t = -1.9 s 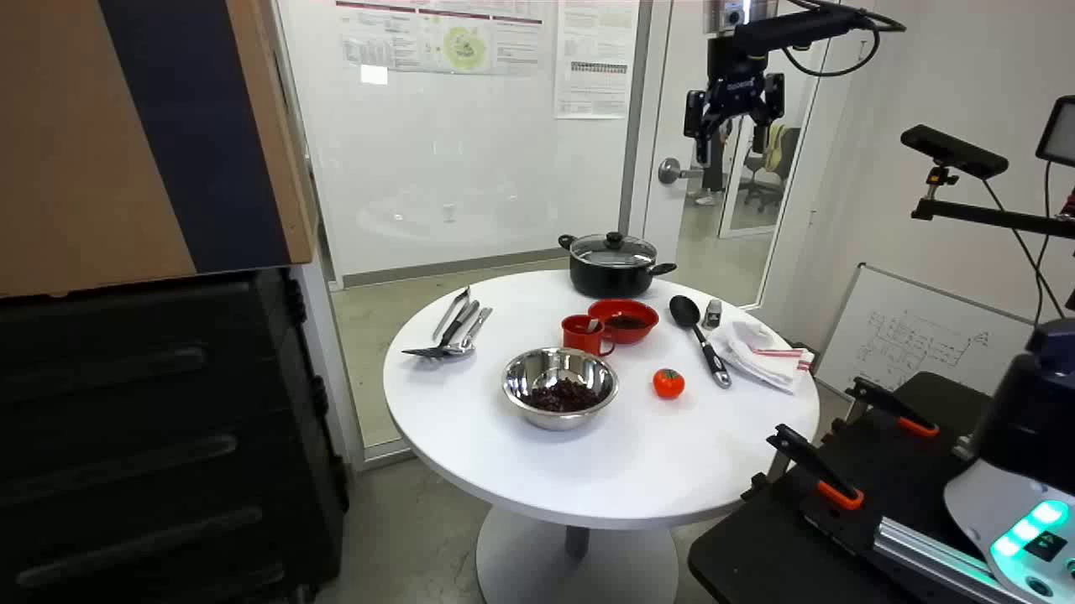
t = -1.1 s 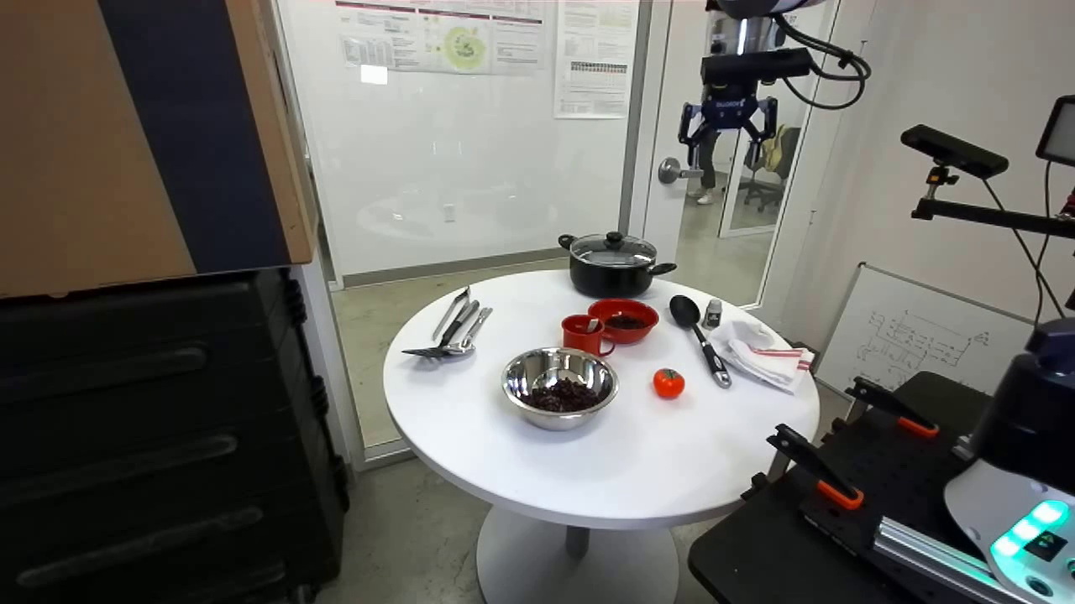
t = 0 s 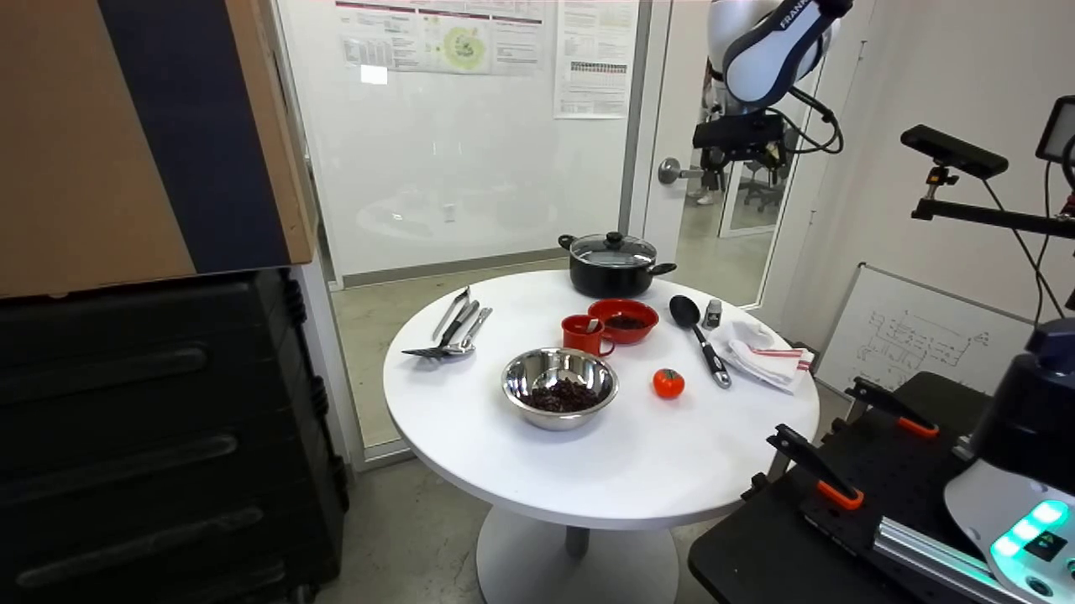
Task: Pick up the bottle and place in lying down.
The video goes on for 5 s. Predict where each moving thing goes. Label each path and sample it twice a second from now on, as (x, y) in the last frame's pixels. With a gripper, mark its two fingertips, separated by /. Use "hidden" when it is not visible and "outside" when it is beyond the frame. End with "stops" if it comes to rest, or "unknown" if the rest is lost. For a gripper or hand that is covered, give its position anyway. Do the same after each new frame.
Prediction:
gripper: (769, 184)/(723, 186) (756, 205)/(716, 193) (780, 215)/(743, 199) (779, 238)/(741, 222) (774, 242)/(736, 227) (744, 237)/(708, 222) (751, 288)/(714, 276) (755, 301)/(719, 289) (748, 297)/(714, 285) (735, 286)/(701, 273) (736, 288)/(703, 276)

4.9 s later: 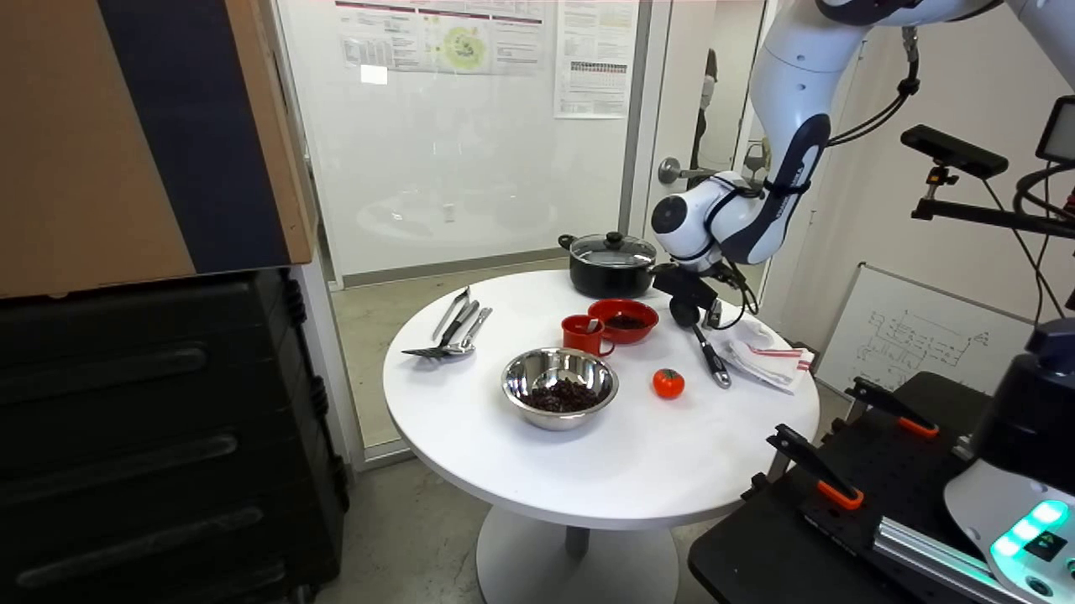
small shaker bottle with metal cap: (712, 314) (712, 314) (712, 314) (712, 314) (712, 314) (712, 314) (712, 306) (713, 301) (714, 297) (705, 319) (695, 341)
gripper: (733, 286)/(700, 273) (742, 299)/(708, 287) (741, 304)/(707, 292) (738, 310)/(705, 298) (731, 311)/(710, 303) (727, 306)/(715, 301) (726, 299)/(715, 294) (717, 274)/(705, 269) (724, 294)/(710, 291) (722, 329)/(707, 327) (703, 340)/(688, 338)

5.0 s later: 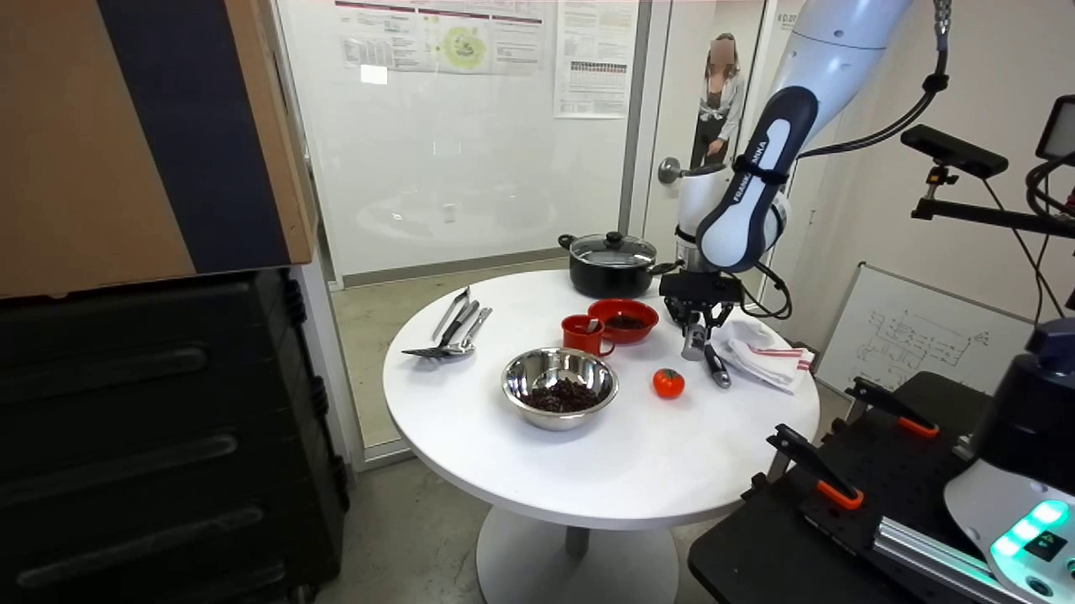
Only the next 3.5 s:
gripper: (703, 340)/(688, 338) (703, 351)/(687, 349) (701, 360)/(686, 359) (700, 359)/(681, 358) (711, 349)/(672, 347) (709, 331)/(670, 328) (718, 302)/(677, 298) (728, 270)/(688, 263)

